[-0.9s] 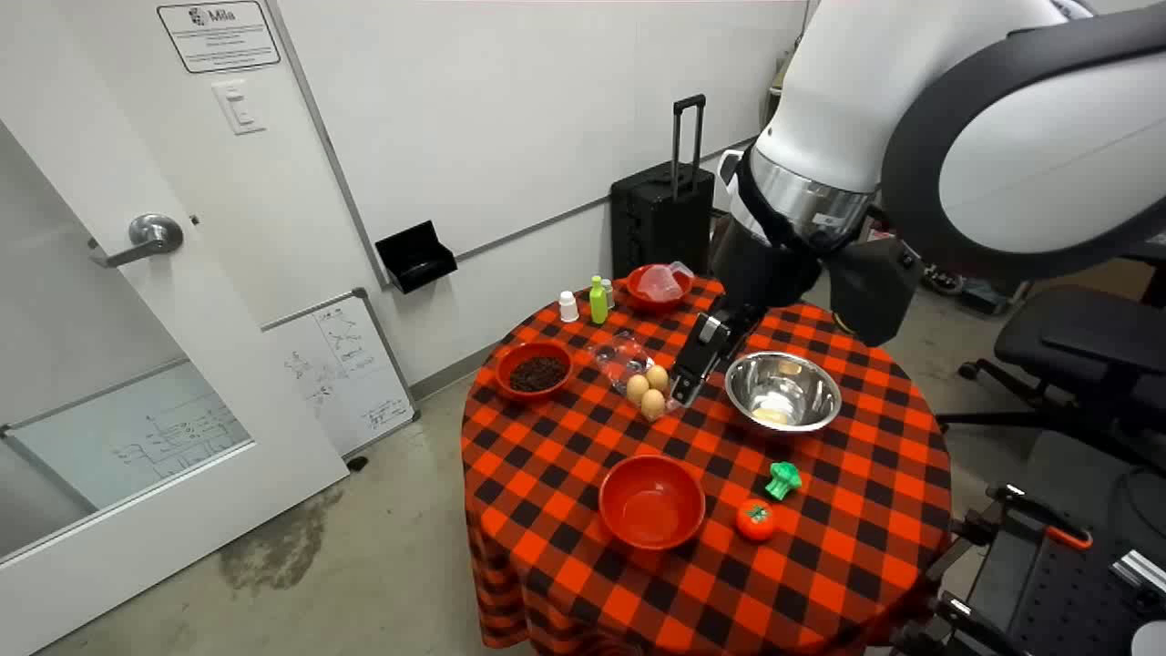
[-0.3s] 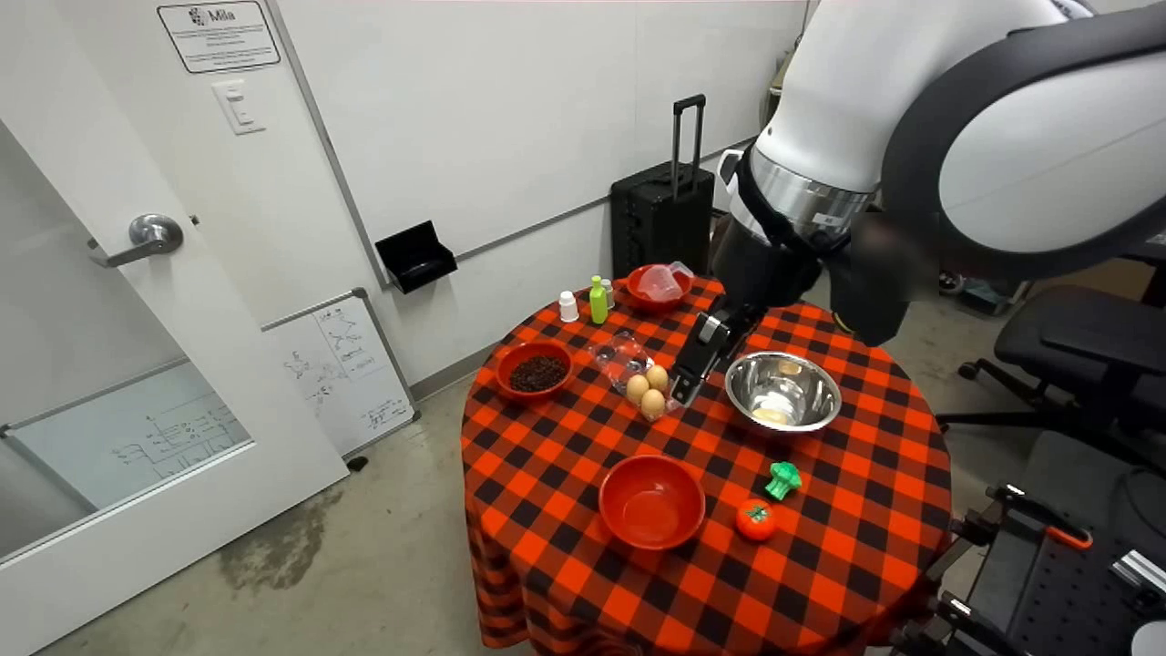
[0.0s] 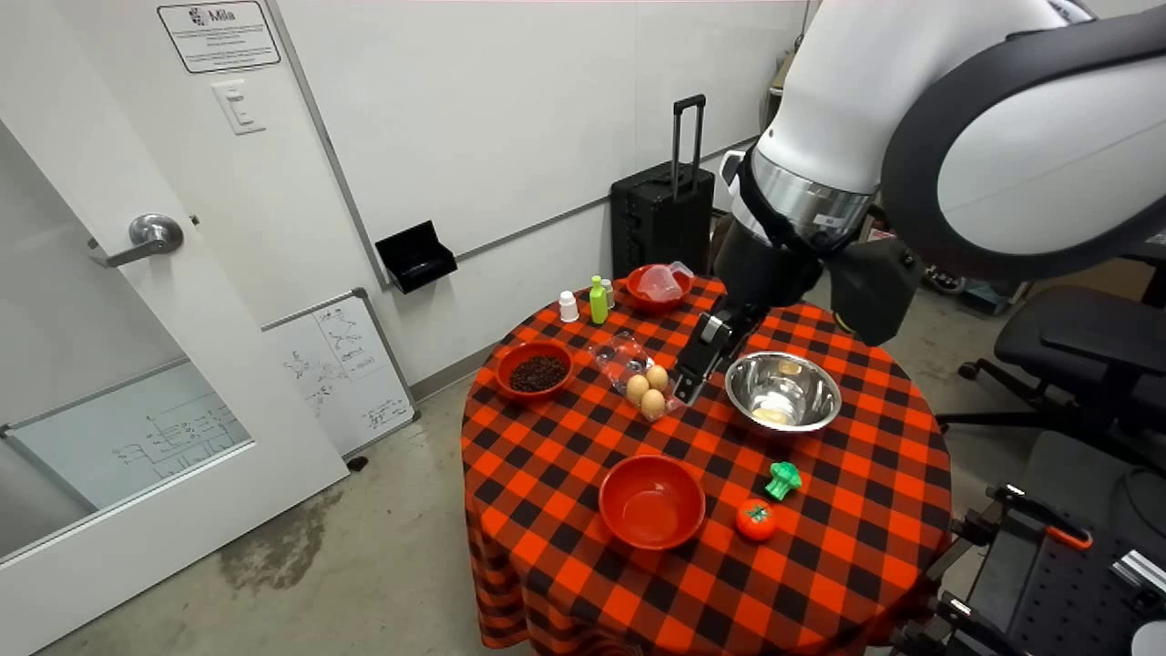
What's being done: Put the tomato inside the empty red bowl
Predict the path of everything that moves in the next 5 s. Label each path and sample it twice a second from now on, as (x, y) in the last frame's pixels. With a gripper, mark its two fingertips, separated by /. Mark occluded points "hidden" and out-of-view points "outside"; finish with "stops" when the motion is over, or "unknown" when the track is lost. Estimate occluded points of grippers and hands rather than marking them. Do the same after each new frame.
red tomato: (756, 521) (756, 521) (756, 521) (756, 521) (756, 521) (756, 521) (756, 521) (758, 521) (757, 517) (737, 503) (710, 486)
gripper: (723, 355)/(683, 394) (774, 375)/(731, 409) (803, 424)/(759, 457) (793, 458)/(748, 488) (798, 491)/(753, 519) (794, 505)/(751, 533) (773, 501)/(732, 529) (771, 502)/(734, 528) (768, 504)/(739, 523) (745, 478)/(714, 495) (716, 464)/(684, 483)

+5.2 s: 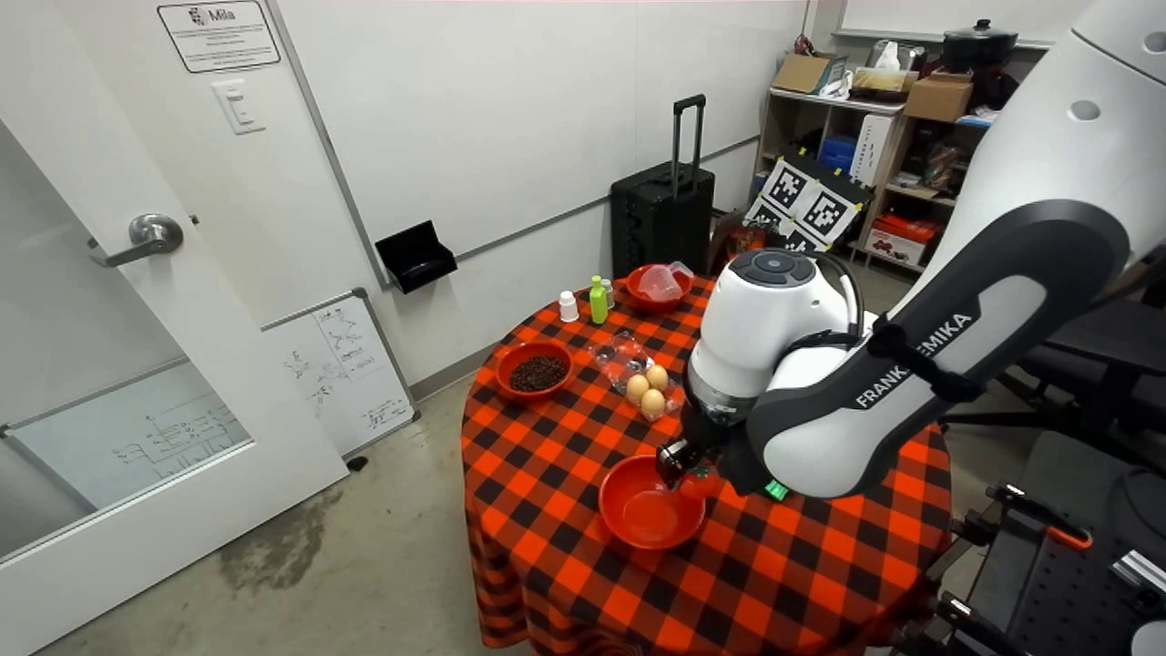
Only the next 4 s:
red tomato: (700, 479) (675, 482) (654, 486) (655, 497) (655, 507) (657, 515) (658, 518) stops
gripper: (703, 464)/(671, 484) (675, 456)/(643, 475) (663, 474)/(633, 493) (667, 490)/(637, 510) (672, 495)/(641, 514) (679, 496)/(639, 519) (685, 497)/(638, 523) (669, 455)/(618, 473) (669, 419)/(613, 435)

